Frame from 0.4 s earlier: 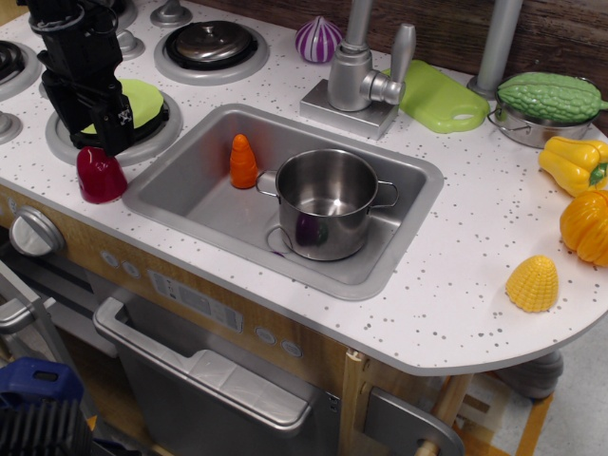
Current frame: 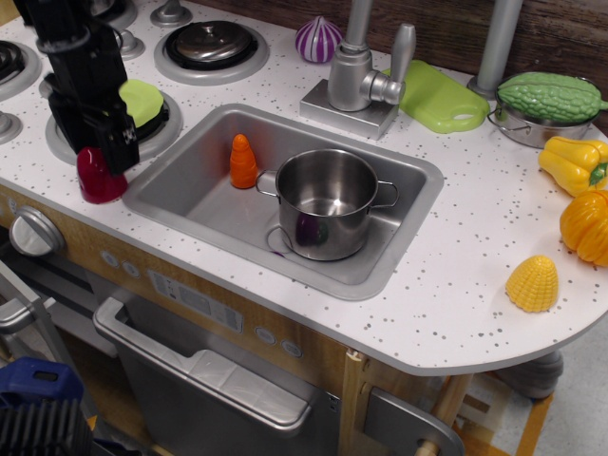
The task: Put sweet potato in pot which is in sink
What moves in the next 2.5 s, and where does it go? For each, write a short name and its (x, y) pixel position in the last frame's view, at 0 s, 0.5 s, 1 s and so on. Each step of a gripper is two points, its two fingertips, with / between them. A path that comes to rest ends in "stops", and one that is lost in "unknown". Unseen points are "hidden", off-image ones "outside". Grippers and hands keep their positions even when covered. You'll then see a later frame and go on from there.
dark red toy sweet potato: (101, 175) (103, 176) (99, 180) (132, 171) (225, 167) (307, 166)
black robot gripper: (83, 155)/(121, 172) (86, 164)/(124, 183) (85, 174)/(123, 193) (121, 169)/(159, 187) (210, 166)/(252, 179) (288, 166)/(333, 175)

